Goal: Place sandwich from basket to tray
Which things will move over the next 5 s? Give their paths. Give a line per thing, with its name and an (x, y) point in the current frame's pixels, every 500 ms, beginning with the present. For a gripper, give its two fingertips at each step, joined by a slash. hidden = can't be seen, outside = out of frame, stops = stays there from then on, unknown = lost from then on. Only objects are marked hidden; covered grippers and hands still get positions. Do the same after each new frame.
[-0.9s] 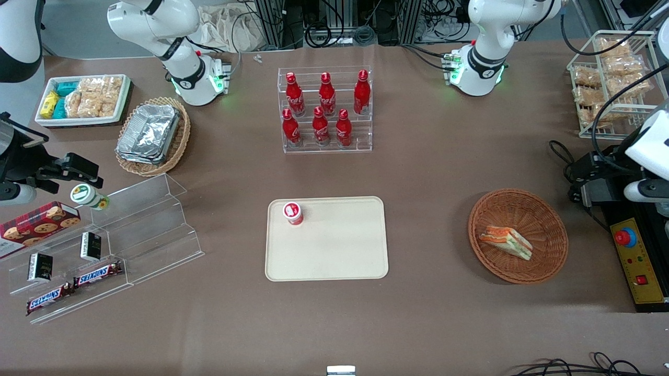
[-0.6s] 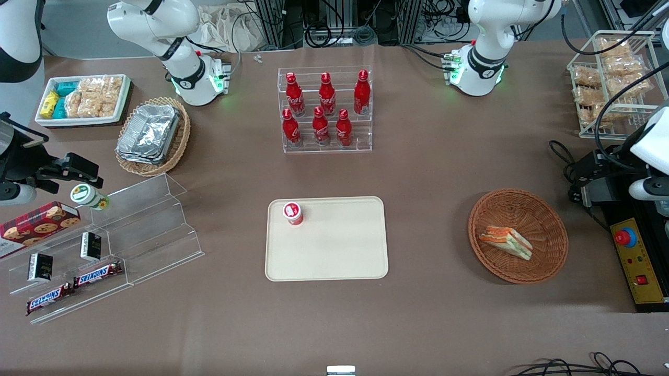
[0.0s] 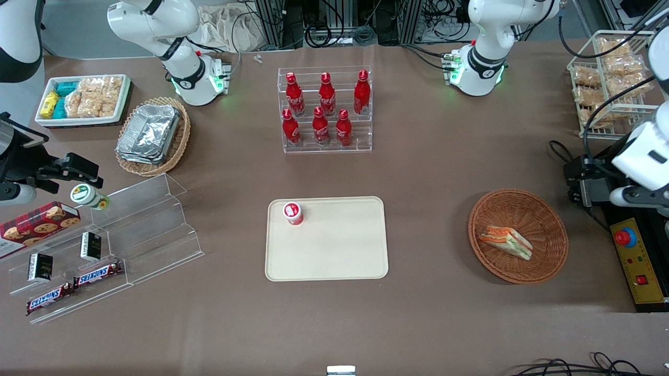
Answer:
wrapped triangular sandwich: (507, 241) (507, 241) (507, 241) (507, 241) (507, 241) (508, 241) (513, 237) (502, 211) (491, 184) (454, 187) (399, 211)
gripper: (567, 183)/(614, 184) (538, 205)/(576, 200) (521, 234)/(550, 220) (512, 248)/(528, 225) (514, 253)/(526, 228) (510, 253)/(520, 230) (523, 245)/(526, 236) (542, 217)/(545, 212) (513, 189)/(519, 185) (445, 180)/(452, 178) (393, 200)/(399, 200)

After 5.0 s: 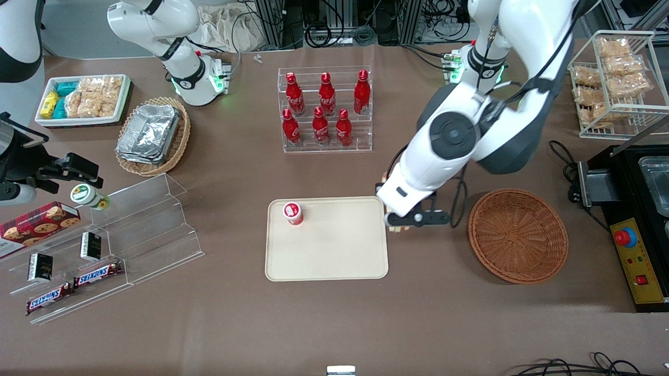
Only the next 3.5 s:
wrapped triangular sandwich: (398, 211) (380, 227) (370, 235) stops
gripper: (393, 201)/(399, 201) (369, 223)/(375, 223) (365, 235)/(369, 235) (358, 234)/(376, 235) (382, 212)/(417, 212) (446, 189)/(488, 191) (494, 180)/(540, 181) (528, 180)/(574, 177)

